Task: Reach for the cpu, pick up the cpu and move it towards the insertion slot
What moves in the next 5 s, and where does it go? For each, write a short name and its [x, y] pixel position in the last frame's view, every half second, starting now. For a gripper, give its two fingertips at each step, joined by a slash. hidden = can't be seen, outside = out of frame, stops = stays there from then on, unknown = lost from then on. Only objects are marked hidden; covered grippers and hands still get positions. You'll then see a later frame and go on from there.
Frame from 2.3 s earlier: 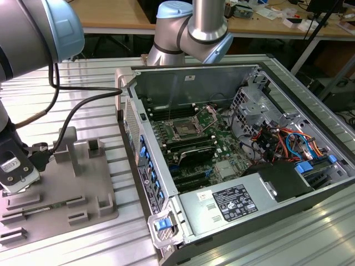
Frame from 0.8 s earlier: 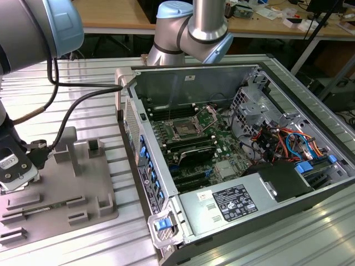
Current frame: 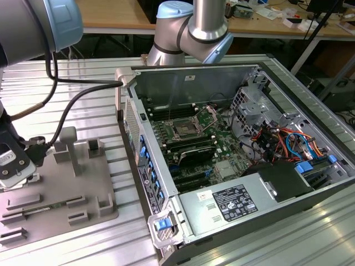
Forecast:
silver square CPU: [14, 182] [14, 181] [13, 180] [12, 179] [12, 178] [11, 177] [10, 176] [10, 175] stops
gripper: [31, 176]/[3, 182] [30, 175]/[2, 181] [29, 174]/[1, 180] [29, 174]/[1, 180] [29, 173]/[0, 179] [28, 171]/outside [27, 170]/outside stops

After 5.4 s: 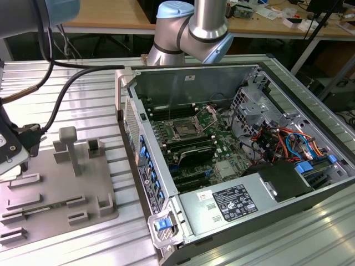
silver square CPU: [8, 172] [7, 171] [7, 171] [6, 170] [6, 169] [6, 168] [7, 168] [7, 167] [7, 166] [6, 164] [5, 162]
gripper: [25, 168]/outside [25, 167]/outside [24, 166]/outside [23, 165]/outside [23, 165]/outside [23, 165]/outside [25, 165]/outside [26, 164]/outside [25, 163]/outside [24, 161]/outside [23, 159]/outside

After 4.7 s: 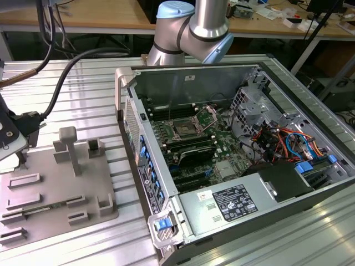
silver square CPU: [6, 163] [4, 161] [3, 158] [2, 156] [1, 154] [1, 150] [1, 147] [0, 145] [0, 144] stops
gripper: [24, 160]/outside [22, 158]/outside [21, 156]/outside [20, 155]/outside [19, 153]/outside [17, 151]/outside [15, 148]/outside [14, 145]/outside [12, 142]/outside stops

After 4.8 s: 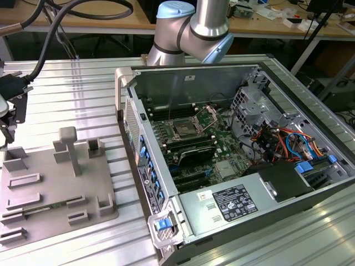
silver square CPU: [0, 141] hidden hidden hidden [0, 137] [0, 137] [1, 136] [1, 136] stops
gripper: [11, 141]/outside [11, 141]/outside [10, 139]/outside [9, 137]/outside [12, 137]/outside [13, 136]/outside [13, 136]/outside [13, 136]/outside [13, 135]/outside [17, 135]/outside [19, 135]/outside

